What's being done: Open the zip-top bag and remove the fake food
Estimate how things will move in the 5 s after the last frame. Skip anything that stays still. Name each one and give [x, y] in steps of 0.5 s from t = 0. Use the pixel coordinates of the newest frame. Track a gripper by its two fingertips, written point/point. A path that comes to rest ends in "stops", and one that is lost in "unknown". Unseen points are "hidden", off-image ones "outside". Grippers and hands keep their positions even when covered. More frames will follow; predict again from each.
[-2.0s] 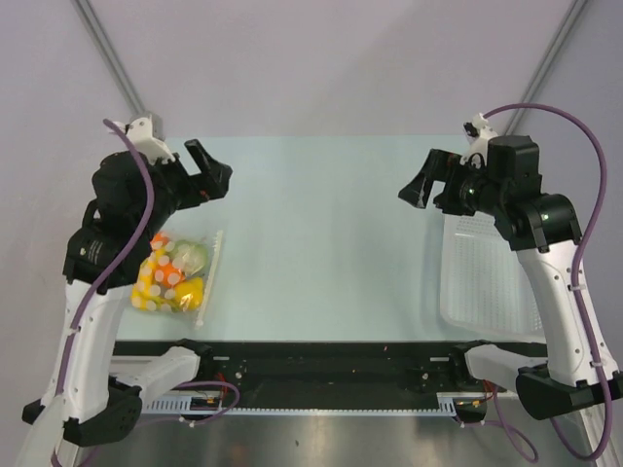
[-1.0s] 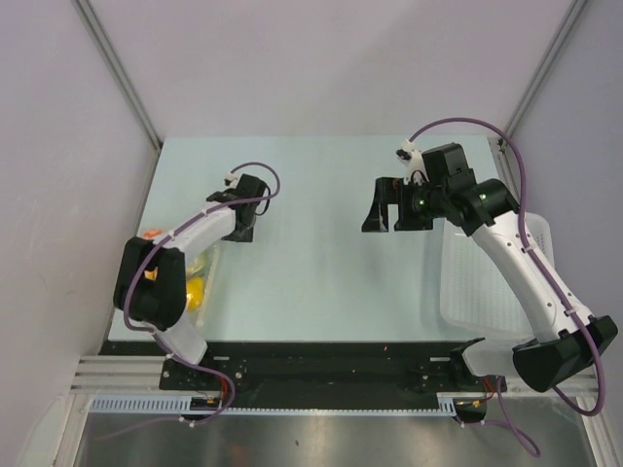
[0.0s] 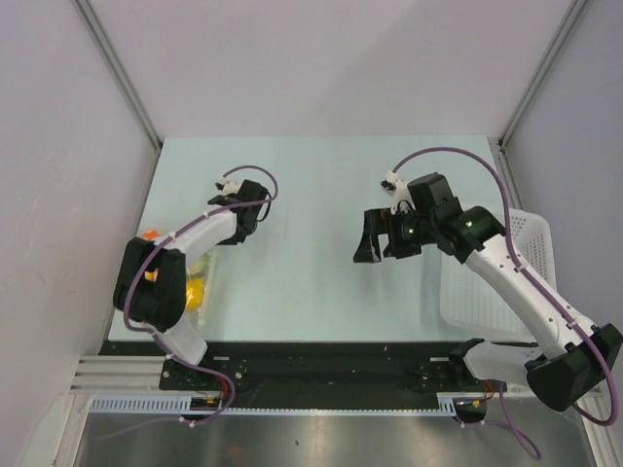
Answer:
clear zip-top bag with white dots: [175, 276] [203, 265] [234, 256] [251, 245] [254, 247] [271, 258] [276, 262] [276, 262] [276, 256] stops
yellow fake pear: [188, 294] [211, 278] [241, 270] [259, 262] [263, 262] [274, 257] [277, 260] [277, 261] [285, 266] [287, 272] [288, 272]
green fake cabbage: [191, 260] [212, 242] [235, 232] [246, 226] [241, 229] [262, 234] [266, 239] stops
smooth orange fake fruit: [170, 273] [199, 265] [228, 257] [245, 252] [247, 253] [263, 259] [267, 261] [268, 260] [273, 261] stops
textured orange fake fruit: [153, 242] [186, 263] [224, 255] [241, 244] [240, 241] [260, 245] stops
yellow fake banana bunch: [152, 287] [189, 282] [226, 272] [247, 265] [253, 266] [270, 282] [276, 283] [277, 283] [283, 279] stops
robot's left gripper: [215, 241]/[215, 241] [230, 221]/[230, 221] [243, 207]/[243, 207] [248, 199]/[248, 199] [240, 206]/[240, 206] [217, 228]/[243, 219] [252, 240]/[275, 221] [267, 233]/[275, 223] [270, 226]/[270, 226] [266, 232]/[266, 232] [266, 232]/[266, 232]
robot's right gripper: [355, 258]/[382, 253] [319, 270]/[342, 259] [289, 281]/[309, 265] [267, 277]/[283, 258] [281, 269]/[281, 269] [293, 257]/[293, 257] [294, 266]/[294, 266] [291, 262]/[291, 262] [297, 273]/[313, 251] [306, 282]/[318, 262] [312, 291]/[324, 271]

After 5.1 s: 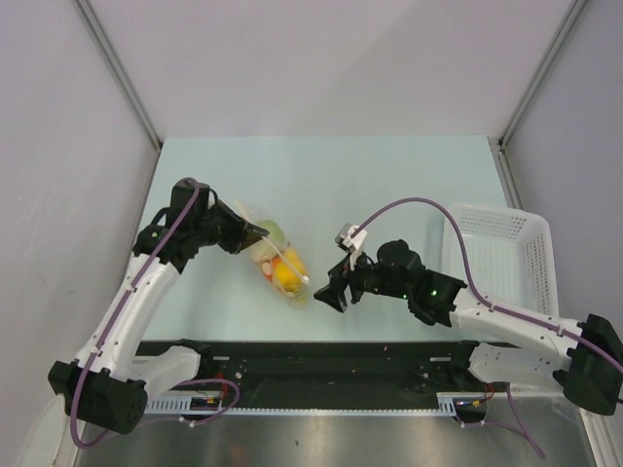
clear zip-top bag with white dots: [276, 256] [276, 256] [275, 256] [276, 256] [281, 264] [290, 273] [294, 274] [294, 272] [294, 272] [300, 269] [310, 266]
yellow fake pear: [288, 272] [288, 273] [285, 273] [287, 272] [293, 270] [301, 272] [306, 272] [307, 270] [307, 270] [316, 267] [331, 260]
green fake cabbage: [269, 239] [269, 241] [266, 243] [266, 242] [266, 246] [272, 253] [273, 252] [274, 251] [274, 251] [278, 257] [288, 266]
smooth orange fake fruit: [274, 265] [275, 266] [273, 267] [274, 266] [278, 267] [287, 272] [290, 272] [290, 270] [290, 270] [299, 269] [313, 269]
textured orange fake fruit: [264, 248] [264, 249] [263, 250] [263, 250] [263, 255] [268, 261] [271, 264] [272, 265] [272, 265] [275, 271] [281, 282]
yellow fake banana bunch: [284, 277] [284, 277] [283, 279] [284, 277] [290, 282] [298, 287] [302, 289] [303, 288] [303, 287] [309, 284] [321, 279]
robot's left gripper: [266, 232]/[266, 232] [266, 234]/[266, 234] [265, 233]/[265, 233] [264, 233]/[264, 233] [246, 241]/[261, 226] [296, 239]/[309, 253] [323, 245]/[329, 260] [327, 249]/[330, 259] [329, 249]/[331, 260] [325, 251]/[325, 251] [293, 244]/[293, 244]
robot's right gripper: [314, 294]/[327, 274] [304, 294]/[315, 275] [300, 296]/[309, 277] [298, 290]/[303, 280] [313, 267]/[313, 267] [321, 272]/[321, 272] [325, 267]/[325, 267] [326, 266]/[326, 266] [325, 267]/[325, 267] [325, 265]/[325, 265] [354, 249]/[354, 249]

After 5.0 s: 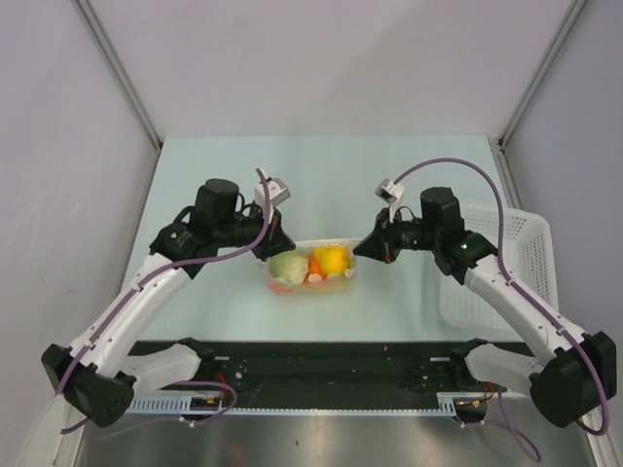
clear zip-top bag with white dots: [311, 266] [316, 265] [321, 264] [324, 266] [322, 268] [320, 270] [318, 267] [305, 266] [306, 271] stops
yellow fake pear: [332, 260] [337, 255] [341, 250] [343, 250] [343, 253] [343, 251] [339, 248] [320, 242] [326, 245] stops
green fake cabbage: [288, 267] [296, 268] [304, 269] [308, 273] [310, 278] [311, 280] [308, 277] [299, 279] [304, 282] stops
smooth orange fake fruit: [313, 269] [320, 268] [327, 267] [331, 269] [331, 272] [330, 273] [326, 269] [308, 257] stops
textured orange fake fruit: [281, 282] [285, 285] [289, 289] [292, 291] [293, 293] [293, 294] [289, 294] [278, 300] stops
yellow fake banana bunch: [321, 279] [327, 278] [332, 276] [335, 275] [332, 275] [330, 275] [323, 272] [296, 266] stops
robot's left gripper: [293, 244]/[293, 244] [265, 245]/[265, 245] [280, 263]/[280, 263] [289, 263]/[289, 263] [282, 267]/[292, 273] [298, 245]/[316, 251] [312, 236]/[312, 236] [294, 246]/[294, 246] [306, 244]/[306, 244] stops
robot's right gripper: [354, 249]/[354, 249] [371, 242]/[371, 242] [361, 237]/[376, 233] [360, 245]/[387, 259] [342, 261]/[354, 268] [348, 262]/[351, 263] [349, 259]/[352, 260] [333, 257]/[346, 258] [340, 242]/[362, 242] [323, 240]/[345, 243] [317, 245]/[342, 249]

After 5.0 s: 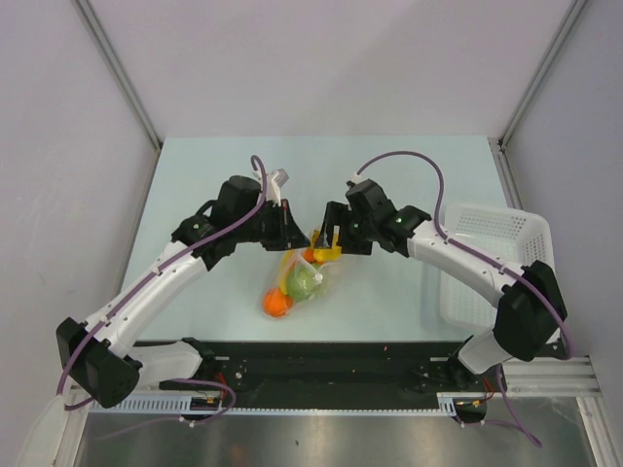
clear zip-top bag with white dots: [304, 271] [295, 276] [288, 278] [291, 277] [293, 276] [298, 275] [301, 278] [301, 278] [300, 281] [297, 291] [293, 293]
yellow fake pear: [327, 247] [320, 246] [315, 244] [314, 243] [334, 245] [406, 246] [461, 279] [456, 306] [461, 308] [467, 308] [467, 308]
green fake cabbage: [304, 281] [301, 284] [298, 285] [299, 286] [298, 288] [297, 290] [302, 291] [303, 290] [300, 294] [292, 304] [290, 304]
smooth orange fake fruit: [311, 258] [296, 263] [284, 267] [287, 267] [288, 267] [290, 269] [295, 270] [295, 270] [295, 273] [298, 281] [295, 282]
textured orange fake fruit: [276, 303] [275, 310] [274, 318] [277, 318] [275, 319] [274, 320] [274, 319] [273, 318] [270, 320] [261, 326] [260, 327]
yellow fake banana bunch: [292, 266] [280, 270] [268, 274] [272, 274] [274, 276] [274, 277] [275, 278] [275, 278] [276, 280] [278, 287] [277, 289]
robot's left gripper: [309, 243]/[309, 243] [309, 246]/[309, 246] [307, 248]/[307, 248] [305, 248]/[305, 248] [297, 250]/[297, 250] [296, 251]/[296, 251] [297, 258]/[297, 258] [301, 255]/[301, 255] [303, 261]/[303, 261] [291, 268]/[291, 268] [282, 267]/[282, 267]
robot's right gripper: [317, 245]/[342, 249] [308, 247]/[335, 252] [310, 250]/[317, 251] [314, 246]/[321, 246] [332, 254]/[339, 254] [406, 251]/[414, 253] [467, 276]/[474, 282] [453, 297]/[465, 307] [446, 267]/[480, 287] [355, 262]/[390, 266] [296, 261]/[314, 258]

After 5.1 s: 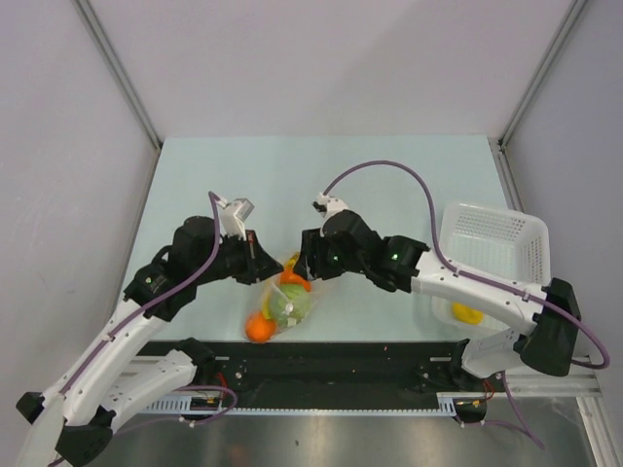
clear zip-top bag with white dots: [292, 294] [287, 294] [283, 293] [284, 291] [291, 289] [298, 290] [302, 284] [307, 279] [310, 283] [308, 285] [303, 287]
yellow fake pear: [467, 308] [467, 308] [467, 308] [467, 308] [467, 308] [467, 308] [469, 310] [475, 313] [485, 316] stops
green fake cabbage: [289, 305] [289, 304] [285, 305] [289, 299] [314, 276] [357, 237] [443, 246] [460, 282] [472, 283] stops
smooth orange fake fruit: [295, 282] [295, 284] [294, 283] [296, 279] [301, 276] [304, 284] [306, 280] [308, 274] [314, 277] stops
textured orange fake fruit: [260, 327] [257, 322] [250, 315] [251, 313] [259, 316] [260, 317] [267, 317] [277, 317] stops
yellow fake banana bunch: [276, 289] [275, 291] [271, 289] [274, 288] [282, 288] [288, 287] [292, 282] [299, 276] [306, 279] [305, 280] [301, 283]
robot's left gripper: [283, 267]/[283, 267] [290, 266]/[290, 266] [291, 266]/[291, 266] [291, 264]/[291, 264] [293, 263]/[293, 263] [294, 261]/[294, 261] [297, 257]/[297, 257] [296, 253]/[296, 253] [298, 255]/[298, 255] [301, 257]/[301, 257] [305, 258]/[305, 258]
robot's right gripper: [295, 269]/[310, 265] [284, 298]/[311, 287] [281, 303]/[305, 288] [287, 297]/[296, 291] [309, 277]/[314, 275] [350, 237]/[356, 235] [489, 226]/[495, 231] [461, 270]/[471, 281] [430, 235]/[459, 249] [320, 255]/[342, 250] [312, 261]/[328, 255]

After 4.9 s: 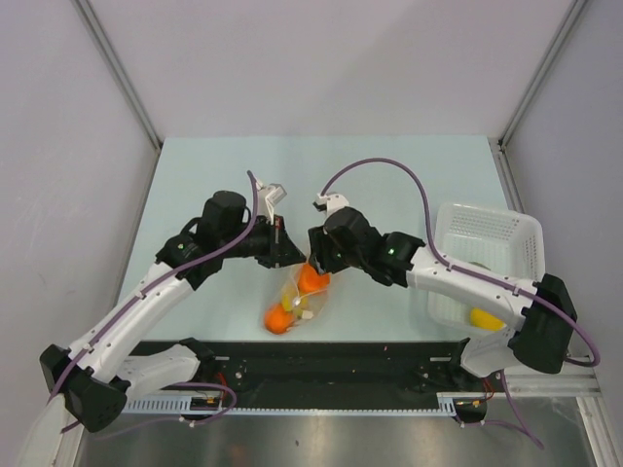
clear zip-top bag with white dots: [303, 287] [303, 287] [305, 294] [309, 298] [308, 298] [309, 295] [312, 289] [314, 282] stops
smooth orange fake fruit: [313, 278] [314, 278] [320, 285] [324, 288] [328, 290] [347, 268] [403, 248] [472, 246] [483, 250] [490, 255] [491, 257]
yellow fake banana bunch: [301, 283] [301, 283] [298, 289] [295, 291] [295, 291] [307, 290] [315, 285] [314, 277] stops
robot's right gripper: [311, 261]/[324, 255] [311, 259]/[329, 250] [310, 276]/[331, 267] [307, 286]/[333, 276] [309, 292]/[331, 283] [321, 269]/[347, 261] [438, 215]/[466, 230] [457, 234]/[487, 254] [413, 220]/[442, 226] [325, 229]/[333, 226] [324, 260]/[330, 259]

